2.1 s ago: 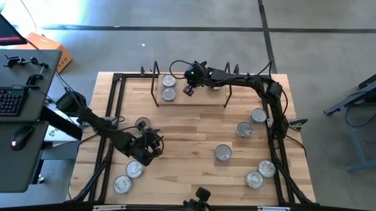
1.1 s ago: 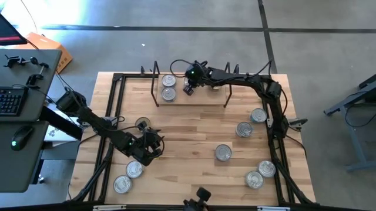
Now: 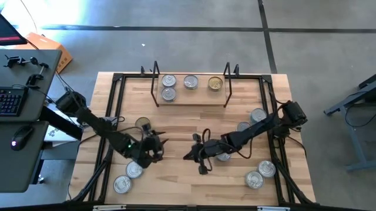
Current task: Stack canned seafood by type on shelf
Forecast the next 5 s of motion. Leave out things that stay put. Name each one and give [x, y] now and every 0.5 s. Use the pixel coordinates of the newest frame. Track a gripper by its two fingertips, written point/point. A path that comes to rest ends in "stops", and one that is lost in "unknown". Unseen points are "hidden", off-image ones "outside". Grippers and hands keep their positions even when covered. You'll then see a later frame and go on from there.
gold-lidded can: [143, 124] [143, 124] [143, 124] [143, 124] [143, 124] hidden hidden [172, 141] [172, 141] [173, 141] [180, 141]
silver can: [244, 130] [244, 130] [244, 130] hidden hidden hidden [230, 132] stops
robot's left gripper: [166, 133]/[168, 139] [172, 135]/[174, 141] [174, 136]/[175, 142] [176, 134]/[177, 140] [168, 134]/[170, 140] [147, 127]/[150, 132] [154, 132]/[154, 133] [172, 143]/[172, 143] [173, 142]/[173, 142] [173, 142]/[173, 142] [173, 137]/[173, 137]
robot's right gripper: [184, 158]/[184, 158] [219, 145]/[220, 138] [240, 141]/[242, 135] [237, 139]/[239, 133] [214, 137]/[216, 131] [203, 142]/[204, 135] [202, 142]/[204, 136] [199, 149]/[200, 142] [189, 148]/[188, 138] [175, 147]/[173, 138] [181, 143]/[181, 138]

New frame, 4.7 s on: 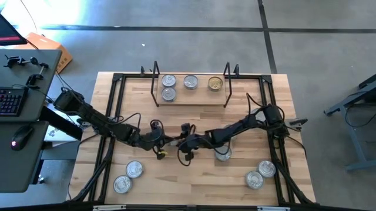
gold-lidded can: [174, 141] [183, 140] [189, 140] [188, 147] [188, 146] [188, 146] [188, 147] [199, 135] [210, 109] [212, 99] [214, 98]
robot's left gripper: [173, 140]/[173, 140] [173, 135]/[173, 137] [183, 133]/[184, 144] [187, 142]/[185, 153] [186, 144]/[185, 149] [188, 143]/[188, 147] [189, 143]/[188, 148] [179, 140]/[179, 147] [183, 139]/[183, 147] [183, 139]/[183, 147] [179, 137]/[180, 144]
robot's right gripper: [175, 143]/[174, 139] [188, 142]/[189, 137] [192, 143]/[193, 138] [191, 151]/[191, 146] [193, 147]/[195, 136] [192, 150]/[192, 138] [191, 149]/[191, 140] [201, 143]/[202, 138] [208, 110]/[209, 106] [211, 105]/[213, 99] [209, 111]/[213, 102]

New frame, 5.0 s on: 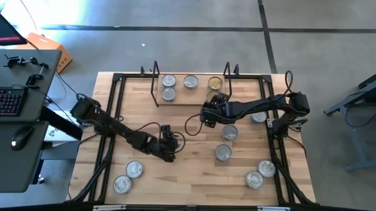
silver can: [123, 185] [123, 185] [123, 185] [123, 185] [123, 185] hidden hidden [174, 162] [175, 159] [175, 161] [178, 158]
silver can: [135, 169] [135, 169] [135, 169] [135, 169] [135, 169] [135, 168] [136, 163] stops
robot's left gripper: [179, 137]/[180, 144] [163, 122]/[166, 129] [154, 120]/[158, 127] [158, 128]/[161, 136] [153, 159]/[151, 167] [122, 185]/[123, 188] [147, 181]/[147, 181] [181, 156]/[181, 156] [170, 171]/[169, 172] [172, 164]/[169, 167] [174, 164]/[174, 164]
robot's right gripper: [209, 111]/[213, 102] [209, 113]/[210, 110] [212, 101]/[212, 101] [191, 135]/[191, 135] [193, 143]/[193, 141] [193, 139]/[193, 138] [193, 140]/[193, 139] [195, 146]/[195, 145] [199, 147]/[199, 146] [198, 154]/[198, 154] [195, 156]/[195, 152]

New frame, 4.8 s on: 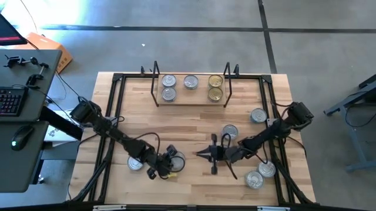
silver can: [177, 161] [179, 153] [181, 145] [182, 145] [186, 139] [189, 118] [190, 100] [191, 99] [191, 98] stops
robot's left gripper: [172, 165]/[172, 166] [176, 161]/[176, 161] [178, 151]/[178, 151] [179, 149]/[179, 149] [173, 144]/[172, 146] [175, 147]/[175, 149] stops
robot's right gripper: [196, 155]/[196, 154] [195, 159]/[195, 149] [186, 156]/[185, 147] [182, 153]/[180, 145] [186, 150]/[185, 146] [189, 114]/[190, 110] [189, 103]/[190, 99] [187, 108]/[188, 101] [186, 103]/[188, 96] [185, 100]/[188, 93] [186, 95]/[188, 92]

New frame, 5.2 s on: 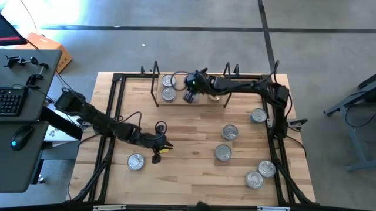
robot's left gripper: [173, 147]/[173, 149] [167, 142]/[167, 144] [167, 142]/[167, 144] [162, 139]/[162, 141] [155, 126]/[156, 128] [156, 127]/[157, 129] [156, 127]/[157, 129] [156, 127]/[157, 129] [156, 127]/[157, 129] [155, 132]/[156, 134] [158, 139]/[158, 141]
robot's right gripper: [187, 87]/[187, 86] [192, 81]/[192, 81] [198, 78]/[198, 78] [187, 102]/[187, 102] [187, 95]/[187, 95] [193, 95]/[193, 95] [190, 86]/[190, 86] [192, 81]/[192, 81] [190, 82]/[190, 82] [167, 107]/[167, 107] [173, 147]/[173, 147]

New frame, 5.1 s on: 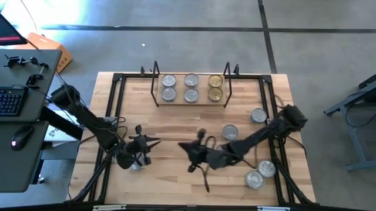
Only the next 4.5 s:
silver can: [223, 153] [223, 153] [223, 153] [223, 153] [223, 153] hidden hidden [182, 138] stops
robot's left gripper: [160, 139]/[161, 141] [170, 144]/[170, 146] [173, 145]/[174, 147] [174, 146]/[174, 148] [174, 146]/[174, 148] [174, 146]/[174, 148] [174, 146]/[174, 148] [174, 146]/[174, 149] [179, 144]/[179, 148] [183, 145]/[183, 145]
robot's right gripper: [179, 143]/[179, 143] [214, 151]/[217, 143] [225, 157]/[228, 150] [209, 152]/[212, 145] [197, 146]/[199, 140] [221, 155]/[222, 153] [191, 145]/[191, 145] [184, 138]/[184, 138] [189, 149]/[190, 144] [190, 155]/[190, 147]

